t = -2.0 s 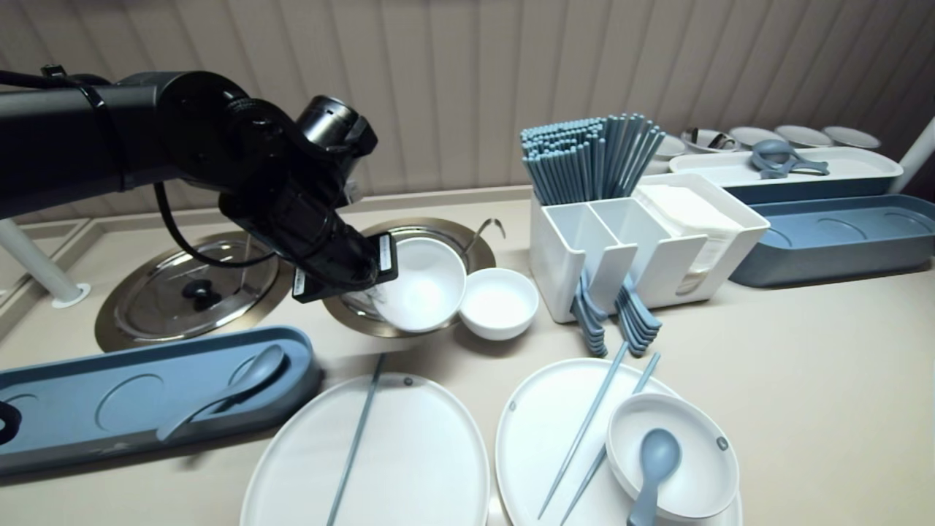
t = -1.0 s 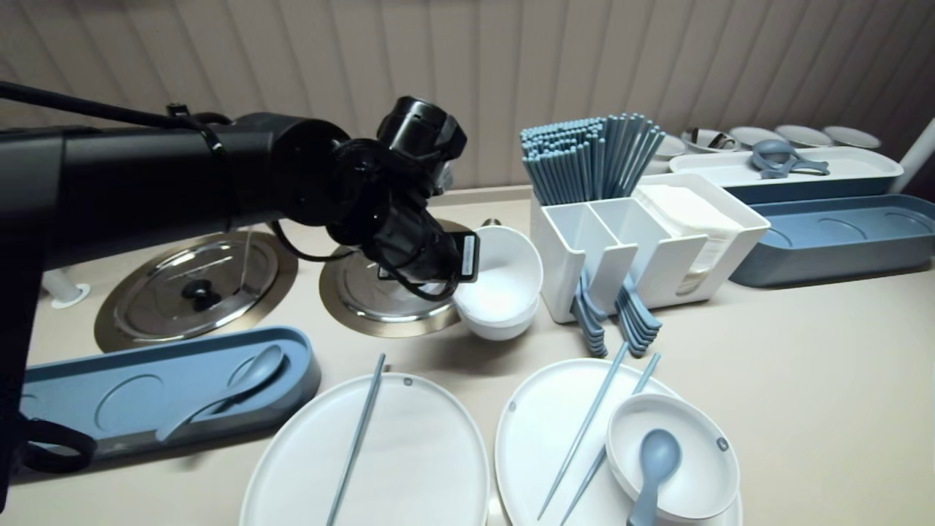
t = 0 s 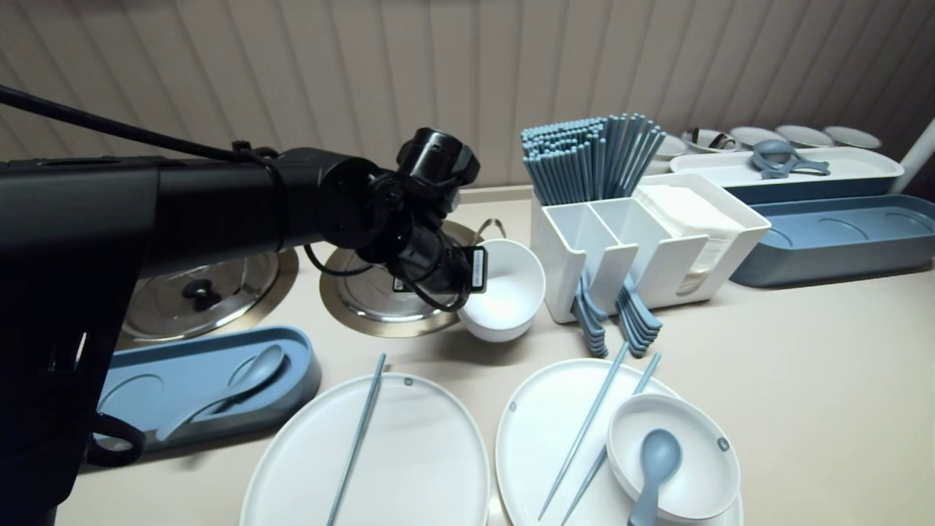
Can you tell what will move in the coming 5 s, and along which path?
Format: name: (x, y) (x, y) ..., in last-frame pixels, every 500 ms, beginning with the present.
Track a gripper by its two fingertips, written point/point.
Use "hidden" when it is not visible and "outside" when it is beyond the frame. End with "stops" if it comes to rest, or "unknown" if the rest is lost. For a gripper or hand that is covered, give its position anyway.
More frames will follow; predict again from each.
robot's left gripper: (475, 268)/(478, 268) (461, 261)/(498, 261) (444, 249)/(506, 247) (401, 239)/(481, 235) (346, 256)/(434, 256) (366, 271)/(391, 273) (362, 307)/(365, 308) (352, 342)/(355, 343) (345, 365)/(379, 376) (343, 373)/(404, 394) (343, 375)/(413, 399)

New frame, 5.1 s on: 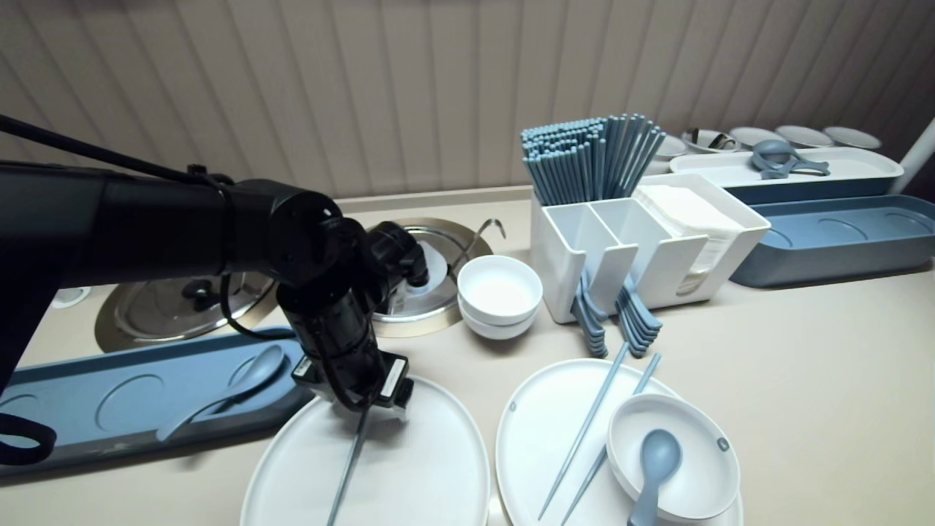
small white bowl: (500, 291) (500, 291) (500, 291) (500, 291) (500, 291) (500, 291) (500, 291) (500, 291) (501, 292) (458, 293) (393, 295)
blue chopstick: (355, 443) (356, 444) (350, 448) (356, 426) (355, 408) (351, 400) (347, 396) (344, 392) (345, 379) (328, 359) (313, 348)
blue soup spoon: (653, 482) (653, 482) (653, 482) (653, 482) (653, 482) (653, 482) (653, 482) (653, 482) (656, 485) (590, 489) (494, 491)
white bowl: (672, 457) (672, 457) (672, 457) (672, 457) (672, 457) (672, 457) (672, 457) (672, 457) (675, 460) (611, 466) (514, 469)
robot's left gripper: (343, 375)/(414, 399) (353, 382)/(410, 403) (377, 389)/(380, 391) (392, 350)/(395, 351) (390, 328)/(393, 329) (385, 319)/(388, 320) (385, 318)/(388, 319) (377, 317)/(380, 318) (377, 306)/(380, 307) (355, 279)/(359, 279) (344, 267)/(347, 268)

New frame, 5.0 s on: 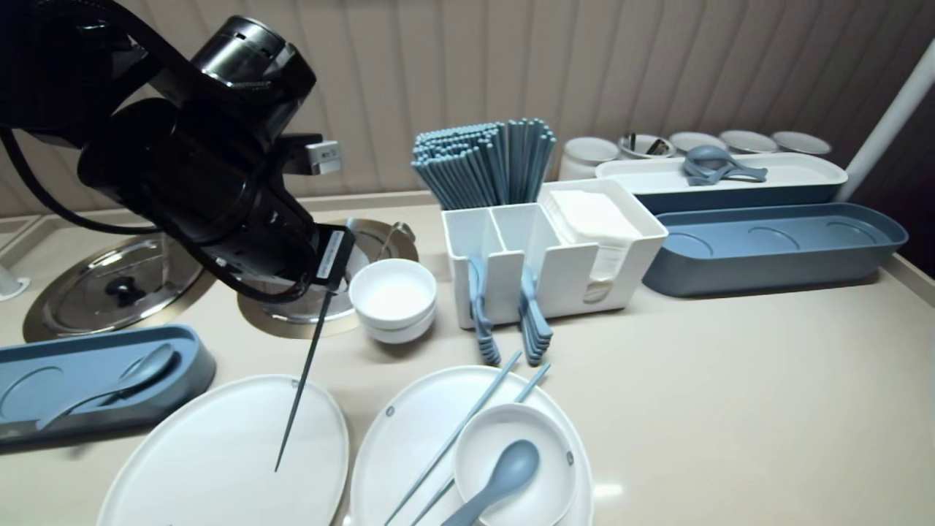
small white bowl: (393, 295) (327, 296) (304, 296) stops
blue chopstick: (313, 348) (314, 344) (338, 283) (373, 191) (402, 119) (386, 94) (396, 110) (410, 134) (413, 162) (413, 176) (412, 182)
blue soup spoon: (494, 491) (399, 491) (364, 489) (361, 487) stops
white bowl: (514, 469) (418, 469) (384, 467) stops
robot's left gripper: (344, 267)/(347, 268) (341, 265)/(344, 266) (354, 212)/(358, 212) (385, 86)/(388, 86) (388, 32)/(392, 31) (390, 46)/(393, 45) (399, 53)/(403, 52) (421, 90)/(425, 90) (414, 95)/(443, 93) (391, 92)/(453, 88) (308, 128)/(398, 127)

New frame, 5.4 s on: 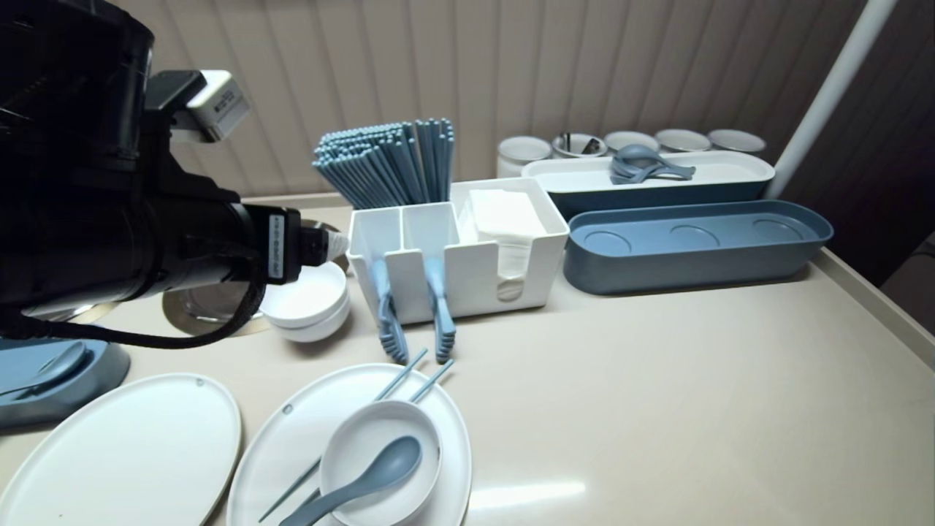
blue soup spoon: (358, 485) (358, 485) (358, 485) (358, 485) (358, 485) (358, 485) (358, 485) (358, 485) (359, 485) (362, 480) (360, 453)
white bowl: (380, 463) (380, 463) (380, 463) (380, 463) (380, 463) (380, 463) (380, 463) (380, 463) (380, 463) (382, 460) (392, 447)
robot's left gripper: (255, 212)/(357, 223) (287, 229)/(352, 239) (337, 273)/(340, 274) (304, 379)/(306, 381) (266, 467)/(268, 470) (273, 454)/(293, 490) (262, 456)/outside (292, 456)/outside (301, 459)/outside (310, 449)/outside (323, 475)/(345, 510)

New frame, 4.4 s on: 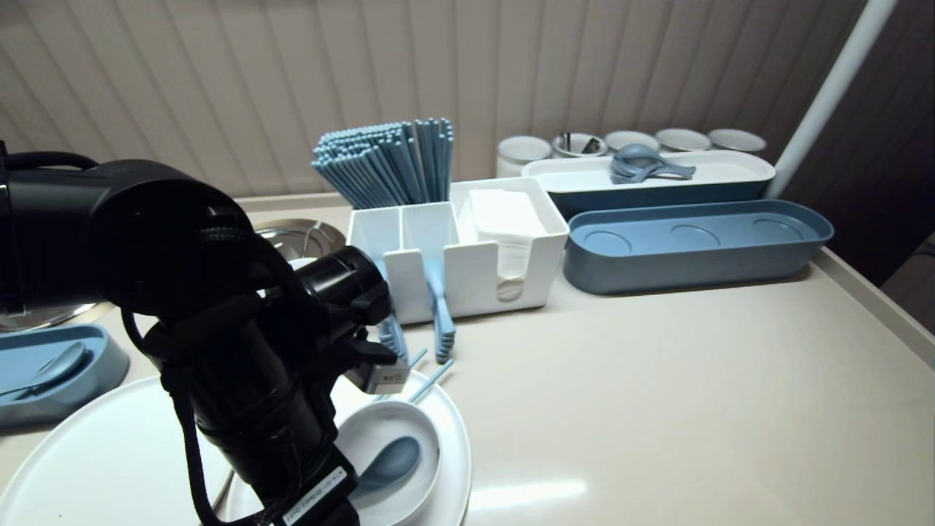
small white bowl: (301, 294) (301, 294) (301, 294) hidden (301, 294) (303, 289) (306, 272) (310, 271) (376, 269) (442, 268) (481, 266)
blue chopstick: (412, 187) (412, 187) (412, 187) (412, 187) (412, 187) (413, 184) (410, 173) (412, 171) (475, 170) (537, 169) (573, 168)
blue soup spoon: (362, 485) (361, 458) (358, 436) (346, 412) (311, 332) (264, 261) (260, 252) (257, 250) (251, 249) (249, 253) (196, 280)
white bowl: (380, 463) (390, 450) (397, 439) (396, 437) (396, 437) (397, 428) (395, 394) (404, 388) (494, 386) (581, 383) (633, 381)
robot's left gripper: (309, 452)/outside (320, 469)/(350, 516) (330, 489)/(333, 494) (331, 472)/(335, 478) (307, 375)/(312, 378) (291, 295)/(297, 296) (286, 299)/(293, 301) (284, 297)/(290, 298) (281, 296)/(287, 297) (281, 298)/(287, 299) (219, 327)/(225, 329)

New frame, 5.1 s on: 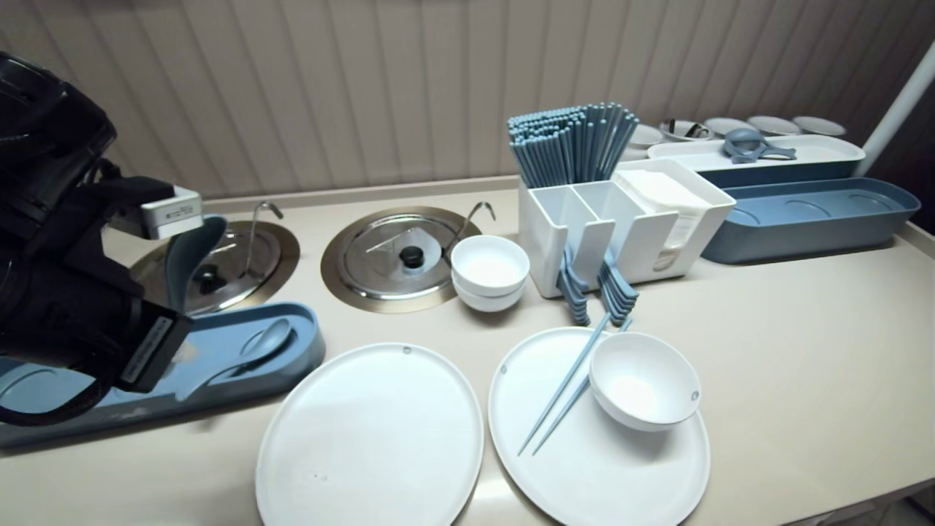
small white bowl: (489, 266) (489, 266) (489, 266) (489, 266) (489, 266) (489, 266) (489, 266) (489, 266) (485, 265) (473, 264) (462, 263)
blue chopstick: (581, 168) (581, 168) (581, 168) (581, 168) (581, 168) (581, 168) (581, 168) (581, 168) (577, 168) (565, 167) (554, 167)
blue soup spoon: (178, 289) (140, 307) (121, 314) (123, 324) (153, 347) (172, 352) (180, 352) (180, 352) (175, 352) (163, 352) (150, 352)
white bowl: (644, 380) (644, 380) (644, 380) (644, 380) (644, 380) (644, 380) (644, 380) (644, 380) (638, 379) (622, 377) (606, 376)
robot's left gripper: (189, 329)/(196, 331) (113, 351)/(119, 354) (118, 343)/(123, 346) (116, 353)/(121, 355) (114, 357)/(130, 365) (96, 345)/(152, 372) (102, 309)/(178, 331) (89, 279)/(163, 295) (127, 289)/(130, 289) (142, 289)/(145, 290) (144, 291)/(146, 291)

